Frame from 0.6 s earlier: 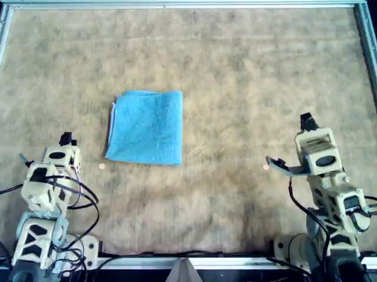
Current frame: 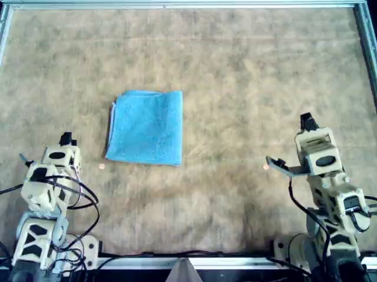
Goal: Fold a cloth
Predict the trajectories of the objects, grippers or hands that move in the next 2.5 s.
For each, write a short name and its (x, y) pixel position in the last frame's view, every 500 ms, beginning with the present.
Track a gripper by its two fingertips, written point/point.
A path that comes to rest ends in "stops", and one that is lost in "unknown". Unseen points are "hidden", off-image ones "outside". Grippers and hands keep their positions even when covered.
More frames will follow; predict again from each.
right gripper: (303, 115)/(307, 113) (303, 115)/(307, 113) (303, 115)/(307, 113) (303, 115)/(307, 113) (299, 116)/(302, 115) (292, 119)/(296, 118)

